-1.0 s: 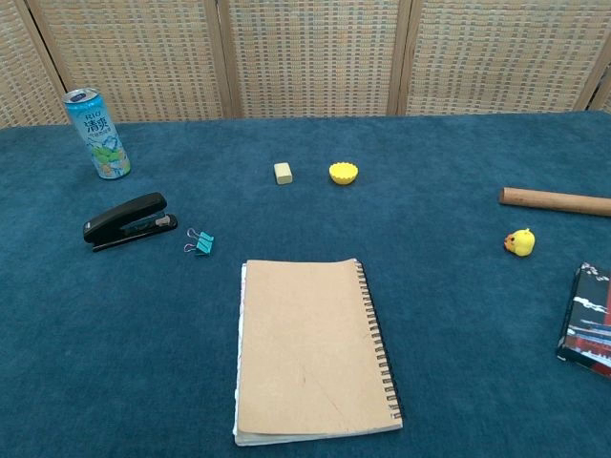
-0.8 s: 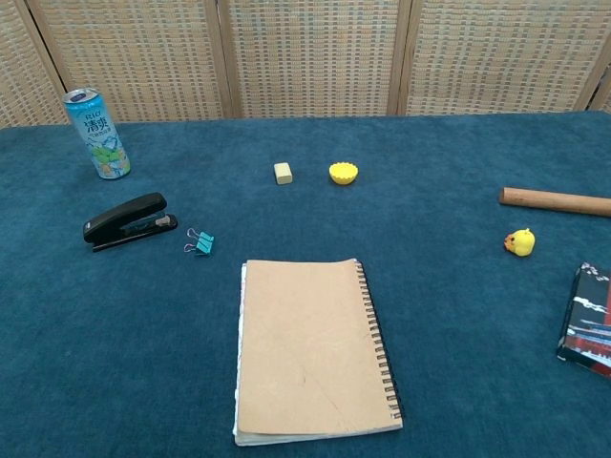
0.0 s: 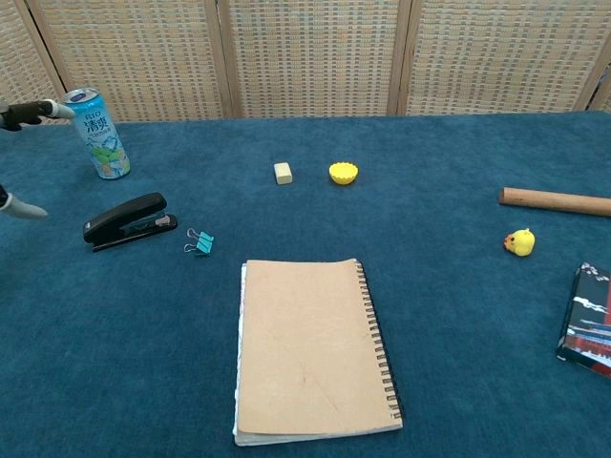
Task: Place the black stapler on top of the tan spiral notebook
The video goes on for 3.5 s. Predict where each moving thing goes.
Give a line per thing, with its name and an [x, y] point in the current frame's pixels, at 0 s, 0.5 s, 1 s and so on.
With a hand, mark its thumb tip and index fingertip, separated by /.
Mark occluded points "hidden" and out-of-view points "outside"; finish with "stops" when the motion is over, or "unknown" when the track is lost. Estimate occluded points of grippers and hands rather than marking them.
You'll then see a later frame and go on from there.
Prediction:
black stapler: [130, 221] [130, 221] [132, 220] [158, 194] [284, 267] [327, 331] [329, 335] [329, 336]
five-fingered robot hand: [46, 214]/[74, 114] [119, 248]/[134, 198] [140, 238]/[136, 204] [169, 215]/[162, 174] [281, 290]/[290, 248] [321, 349]/[334, 313] [304, 343]/[375, 252] outside

